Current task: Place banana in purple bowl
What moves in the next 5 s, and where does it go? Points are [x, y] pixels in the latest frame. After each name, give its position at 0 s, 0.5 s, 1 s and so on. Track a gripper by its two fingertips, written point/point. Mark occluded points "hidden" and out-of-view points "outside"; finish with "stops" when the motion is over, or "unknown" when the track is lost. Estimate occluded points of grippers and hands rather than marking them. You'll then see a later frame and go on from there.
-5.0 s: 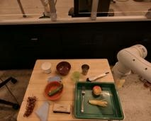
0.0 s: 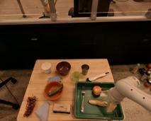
yellow banana: [98, 103] [98, 103] [98, 102] [101, 101] [101, 102] [99, 105] stops
robot's right gripper: [108, 111]/[103, 93] [107, 110]/[103, 96] [106, 106]/[105, 102] [107, 103]/[105, 97] [110, 111]/[105, 95] [109, 113]/[103, 95] [107, 115]/[102, 96] [102, 116]/[102, 98] [100, 116]/[103, 99] [100, 113]/[101, 102] [100, 107]/[101, 106]

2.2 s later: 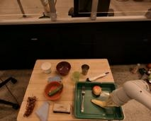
yellow banana: [101, 103] [99, 105] [98, 106] [98, 107] [98, 107] [98, 106] [97, 104] [96, 101] [94, 97] [92, 94] [90, 91]
robot's right gripper: [110, 113]/[104, 94] [109, 114]/[103, 95] [104, 115]/[101, 97] [101, 116]/[103, 98] [100, 115]/[102, 99] [100, 111]/[101, 104] [101, 106]/[101, 105] [101, 105]/[101, 104] [101, 103]/[101, 102] [99, 98]/[99, 97] [94, 92]/[94, 91]

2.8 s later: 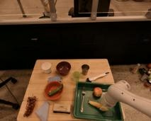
yellow banana: [98, 105] [96, 102] [95, 99] [93, 95] [91, 92] [89, 89] [88, 85] [86, 82] [84, 79] [82, 75] [81, 72]
robot's right gripper: [100, 107]/[101, 106] [101, 105]/[101, 104] [101, 105]/[101, 104] [100, 100]/[100, 99] [96, 95]/[96, 93] [92, 89]/[92, 88] [89, 85]/[89, 84] [87, 81]/[87, 80] [86, 78]/[85, 77] [85, 75]/[84, 74] [83, 72]/[83, 71]

